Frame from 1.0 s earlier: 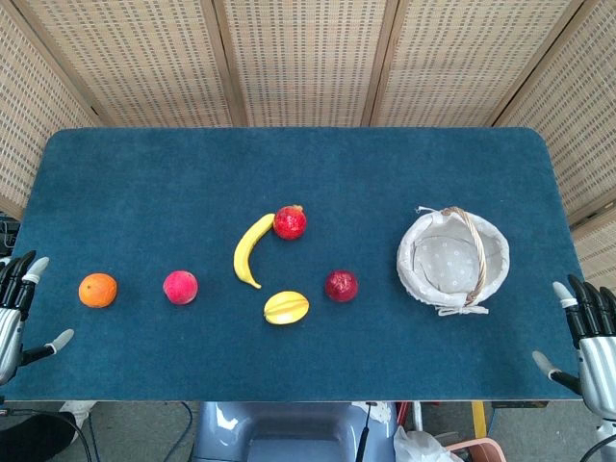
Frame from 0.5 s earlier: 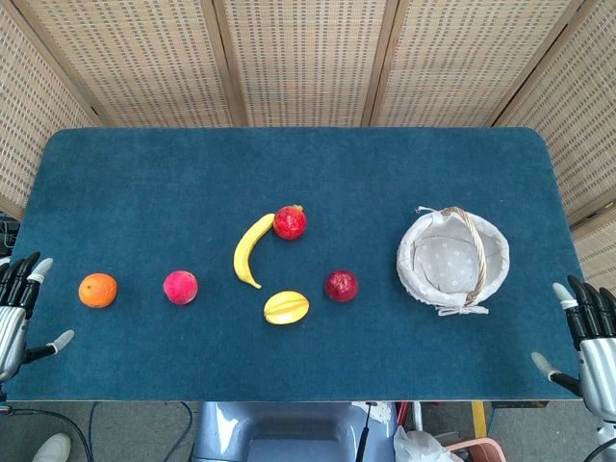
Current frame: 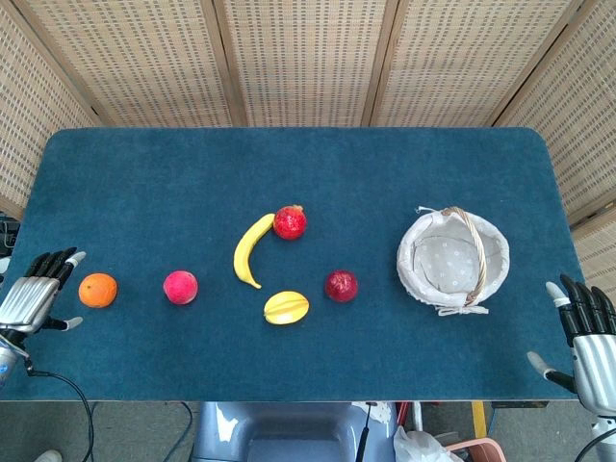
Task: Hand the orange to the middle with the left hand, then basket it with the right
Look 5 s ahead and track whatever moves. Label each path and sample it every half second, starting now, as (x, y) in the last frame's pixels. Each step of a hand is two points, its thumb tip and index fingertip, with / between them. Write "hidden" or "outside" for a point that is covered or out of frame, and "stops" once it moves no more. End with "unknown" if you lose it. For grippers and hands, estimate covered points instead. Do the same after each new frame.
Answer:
orange: (97, 290) (100, 285) (112, 264) (214, 250) (267, 267) (280, 275) (277, 276) stops
left hand: (81, 320)/(83, 254) (103, 307)/(116, 261) (120, 284)/(125, 244) (217, 273)/(232, 232) (261, 291)/(288, 236) (226, 283)/(242, 215) (87, 277)/(60, 202) (56, 299)/(22, 226) (59, 298)/(27, 225) (65, 296)/(38, 224) (67, 296)/(40, 224)
right hand: (529, 354)/(549, 284) (530, 351)/(550, 281) (530, 349)/(551, 279) (531, 344)/(553, 274) (544, 341)/(573, 271) (541, 341)/(568, 272) (520, 338)/(538, 268) (452, 308)/(445, 237) (331, 276)/(294, 215) (286, 286)/(255, 246) (280, 287)/(255, 257)

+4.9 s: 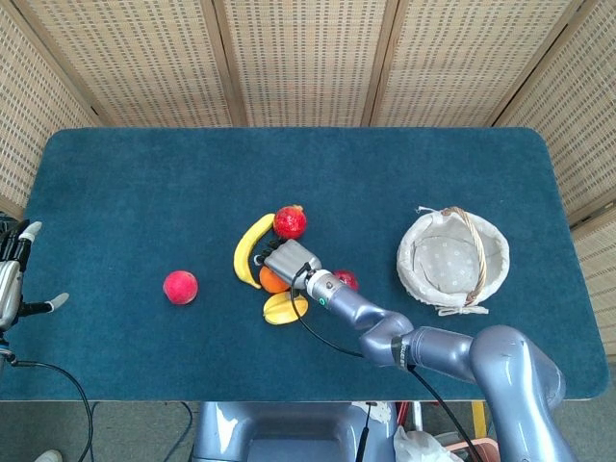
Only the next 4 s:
orange: (276, 276) (270, 259) (378, 232) (485, 224) (495, 238) (481, 239) (449, 257) (426, 270) (426, 270)
yellow starfruit: (285, 308) (294, 322) stops
left hand: (66, 295)/(39, 224) (68, 296)/(41, 224) (71, 302)/(45, 227) (75, 306)/(51, 230) (77, 306)/(54, 232) (78, 306)/(55, 232) (78, 309)/(55, 235) (78, 316)/(58, 242) (79, 321)/(61, 248)
right hand: (280, 289)/(256, 261) (279, 278)/(253, 244) (381, 257)/(368, 212) (481, 250)/(482, 201) (493, 262)/(492, 217) (491, 266)/(485, 209) (513, 280)/(514, 213) (529, 306)/(538, 235) (527, 330)/(540, 260)

